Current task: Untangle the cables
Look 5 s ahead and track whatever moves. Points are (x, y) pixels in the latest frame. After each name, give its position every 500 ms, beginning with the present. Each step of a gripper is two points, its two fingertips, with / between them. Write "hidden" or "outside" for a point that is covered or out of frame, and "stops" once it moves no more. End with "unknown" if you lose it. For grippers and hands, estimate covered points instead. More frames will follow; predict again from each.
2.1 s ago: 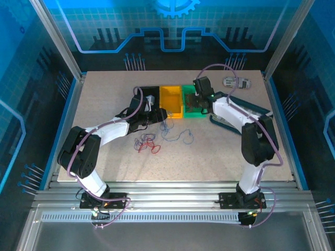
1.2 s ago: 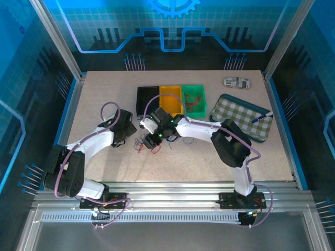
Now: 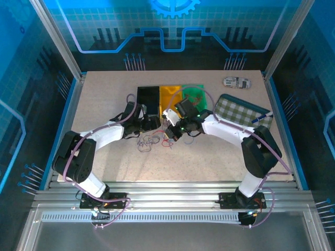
red cable: (165, 139) (188, 104) (193, 101) (193, 102) (193, 102) stops
purple cable: (148, 143) (148, 143) (148, 143) (148, 143) (148, 143) (147, 143) (146, 144) (146, 134) (149, 118) (151, 118) (151, 121)
robot's left gripper: (145, 127)/(158, 124) (146, 129)/(159, 125) (145, 127)/(158, 124) (145, 124)/(158, 121) (145, 125)/(158, 122) (143, 129)/(157, 128) (139, 140)/(148, 140) (142, 126)/(142, 126) (146, 116)/(146, 116) (148, 116)/(148, 116) (143, 120)/(143, 120)
robot's right gripper: (166, 134)/(166, 134) (188, 104)/(188, 104) (197, 91)/(197, 91) (196, 96)/(196, 96) (195, 88)/(202, 86) (172, 124)/(178, 121) (169, 127)/(175, 125) (168, 130)/(174, 127) (154, 128)/(159, 124) (151, 122)/(153, 121) (156, 123)/(156, 123)

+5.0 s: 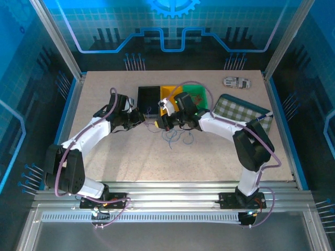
purple cable: (151, 121) (167, 115) (166, 114) (165, 115) (166, 119) (166, 121) (165, 121) (165, 120) (165, 123) (165, 127) (162, 121)
robot's left gripper: (143, 120)/(143, 120) (136, 129)/(141, 125) (151, 121)/(157, 118) (160, 116)/(160, 116) (159, 117)/(159, 117) (158, 118)/(158, 118) (159, 118)/(159, 118) (159, 118)/(159, 118) (159, 118)/(159, 118) (160, 114)/(160, 114) (155, 105)/(155, 105)
robot's right gripper: (156, 123)/(156, 123) (169, 116)/(169, 116) (167, 115)/(167, 115) (165, 113)/(165, 113) (178, 106)/(182, 107) (172, 115)/(177, 115) (163, 121)/(168, 120) (159, 118)/(163, 118) (159, 125)/(163, 123) (162, 130)/(163, 130) (174, 115)/(179, 114)

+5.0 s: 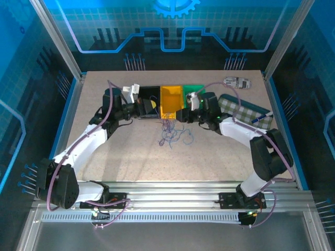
purple cable: (162, 121) (159, 107) (155, 98) (149, 92) (150, 93) (152, 100) stops
robot's left gripper: (155, 104)/(155, 104) (151, 88)/(151, 88) (139, 62)/(139, 62) (134, 67)/(134, 67) (138, 77)/(138, 77) (145, 93)/(145, 93) (136, 92)/(136, 92) (150, 95)/(150, 95) (145, 87)/(156, 86) (158, 110)/(168, 111) (162, 124)/(167, 125)
robot's right gripper: (175, 114)/(179, 114) (179, 109)/(184, 108) (180, 109)/(186, 108) (180, 111)/(186, 110) (180, 112)/(186, 111) (180, 112)/(186, 111) (180, 112)/(186, 111) (179, 113)/(185, 112) (179, 113)/(185, 112) (176, 121)/(181, 120) (176, 132)/(182, 131)

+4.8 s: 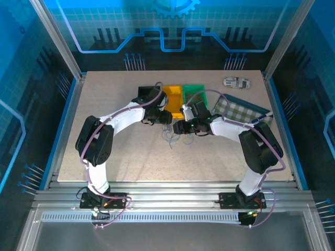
purple cable: (166, 123) (166, 123) (165, 122) (161, 113) (157, 105) (153, 96) (154, 98) (156, 100) (157, 100) (148, 90) (147, 88)
blue cable: (171, 134) (171, 134) (171, 134) (169, 131) (167, 128) (165, 125) (164, 130) (163, 134) (164, 137) (179, 136) (188, 136)
blue cable: (180, 135) (180, 135) (180, 135) (178, 134) (177, 134) (175, 133) (174, 134) (173, 135) (173, 136) (185, 136) (192, 135)
robot's left gripper: (161, 120)/(168, 121) (163, 126)/(167, 126) (165, 124)/(165, 124) (150, 110)/(150, 110) (139, 89)/(139, 89) (151, 95)/(151, 95) (156, 106)/(156, 106) (157, 105)/(157, 105) (156, 102)/(156, 102) (139, 95)/(139, 95) (147, 86)/(147, 86)
robot's right gripper: (174, 129)/(180, 128) (177, 133)/(184, 132) (177, 133)/(183, 132) (175, 133)/(182, 132) (177, 134)/(184, 133) (178, 135)/(185, 134) (178, 134)/(184, 132) (154, 131)/(160, 127) (153, 135)/(154, 135) (183, 135)/(183, 135) (184, 135)/(184, 135)

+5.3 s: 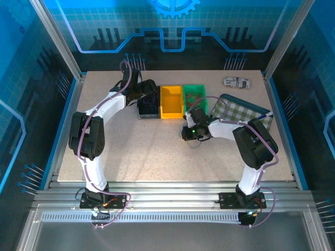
blue cable: (188, 136) (181, 139) (169, 146) (166, 146) (167, 137) (169, 121) (168, 118) (170, 118) (168, 106) (158, 95) (149, 84)
blue cable: (192, 135) (186, 139) (181, 144) (181, 144) (180, 139) (178, 130) (177, 128) (179, 129) (178, 128) (184, 129) (191, 130)
robot's left gripper: (145, 91)/(153, 87) (151, 96)/(160, 94) (147, 121)/(159, 120) (156, 139)/(166, 142) (160, 151)/(163, 152) (161, 124)/(161, 124) (159, 107)/(159, 107) (164, 107)/(164, 107) (165, 96)/(165, 96) (140, 66)/(140, 66) (139, 66)/(139, 66)
robot's right gripper: (183, 136)/(184, 136) (173, 143)/(175, 142) (170, 130)/(177, 126) (178, 128)/(185, 127) (180, 132)/(187, 130) (181, 131)/(188, 130) (183, 124)/(191, 123) (166, 124)/(173, 121) (167, 125)/(173, 123) (189, 135)/(197, 134) (194, 130)/(202, 130)

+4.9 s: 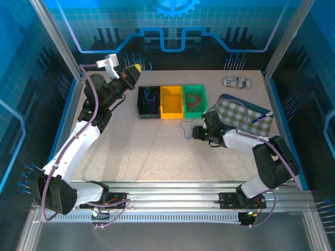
blue cable: (148, 86) (153, 79) (158, 72) (168, 82) (170, 96) (171, 101) stops
robot's left gripper: (138, 65)/(138, 65) (141, 65)/(141, 65) (142, 48)/(142, 48) (166, 67)/(166, 67) (168, 81)/(168, 81) (165, 82)/(165, 82) (168, 95)/(168, 95) (166, 92)/(175, 92) (153, 97)/(162, 95) (141, 110)/(149, 106) (139, 109)/(147, 105)
robot's right gripper: (195, 132)/(204, 133) (186, 116)/(194, 116) (185, 118)/(193, 117) (185, 118)/(193, 118) (187, 121)/(195, 120) (187, 122)/(195, 121) (187, 121)/(195, 121) (187, 122)/(196, 121) (187, 132)/(195, 131) (184, 134)/(192, 133) (187, 128)/(187, 128)

